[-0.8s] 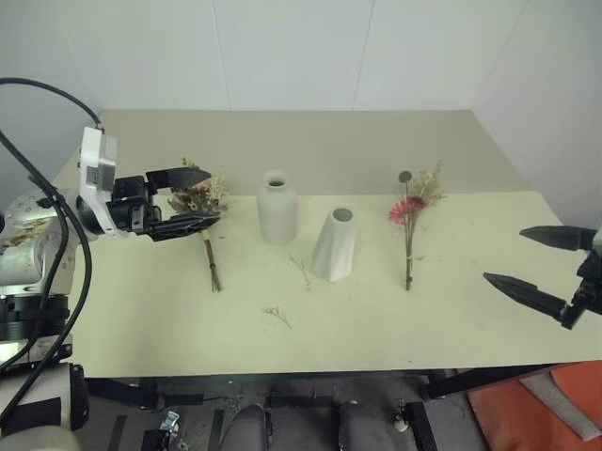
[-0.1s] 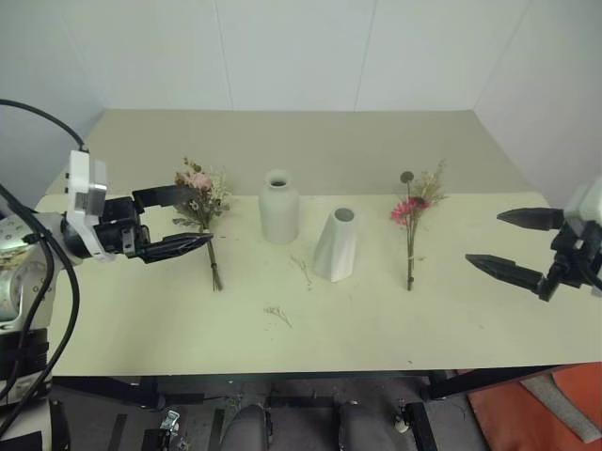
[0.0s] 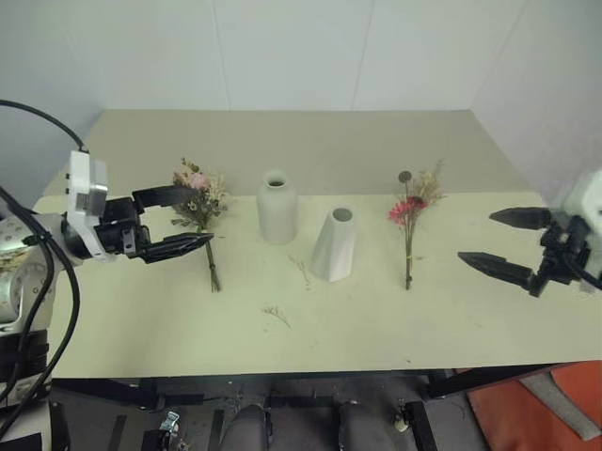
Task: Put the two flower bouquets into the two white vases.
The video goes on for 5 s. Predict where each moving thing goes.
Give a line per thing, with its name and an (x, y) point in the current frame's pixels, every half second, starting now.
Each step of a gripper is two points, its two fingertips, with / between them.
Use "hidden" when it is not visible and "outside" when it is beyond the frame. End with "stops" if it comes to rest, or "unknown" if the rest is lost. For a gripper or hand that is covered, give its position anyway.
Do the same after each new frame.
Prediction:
red flower bouquet: (414, 212) (414, 212) (412, 210) (411, 207) (456, 79) (438, 29) (403, 49) (384, 71) (369, 98) (353, 130) (345, 155)
left gripper: (199, 192)/(214, 235) (272, 188)/(276, 237) (270, 194)/(274, 243) (268, 201)/(273, 249) (258, 189)/(265, 237) (246, 189)/(256, 236) (242, 192)/(253, 238) (242, 192)/(253, 238) (241, 190)/(253, 237) (240, 188)/(253, 234) (222, 194)/(245, 227)
right gripper: (488, 216)/(457, 254) (443, 222)/(412, 233) (430, 225)/(410, 233) (417, 228)/(407, 233) (431, 120)/(423, 122) (403, 80)/(395, 80) (372, 104)/(364, 104) (355, 127)/(347, 127) (343, 154)/(334, 154) (349, 176)/(326, 184) (379, 200)/(346, 226)

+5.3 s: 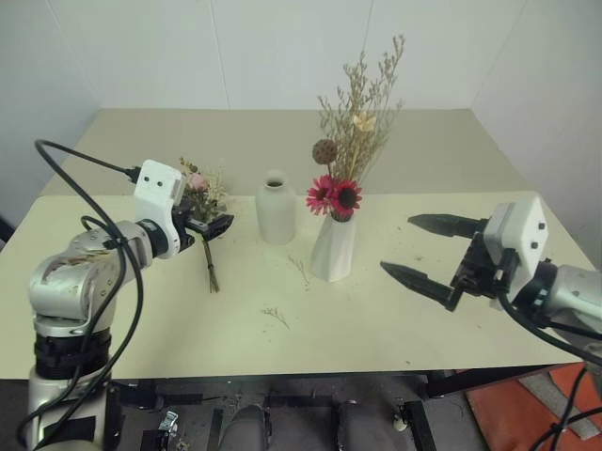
red flower bouquet: (349, 163) (350, 163) (356, 163) (358, 163) (365, 163) (361, 163) (357, 163) (354, 163) stops
pale pink flower bouquet: (203, 210) (204, 209) (208, 207) (203, 175) (172, 9) (203, 20) (234, 31) (255, 49) (259, 80) (263, 110) (264, 122)
left gripper: (195, 206)/(233, 217) (186, 219)/(219, 230) (194, 230)/(222, 235) (197, 207)/(207, 210) (185, 50)/(195, 49) (216, 64)/(225, 64) (246, 77)/(255, 79) (265, 95)/(275, 98) (261, 118)/(279, 126) (257, 140)/(282, 155) (248, 154)/(272, 177)
right gripper: (407, 220)/(380, 263) (397, 226)/(379, 278) (397, 233)/(379, 283) (407, 247)/(388, 297) (404, 267)/(382, 313) (407, 269)/(382, 313) (411, 270)/(382, 313) stops

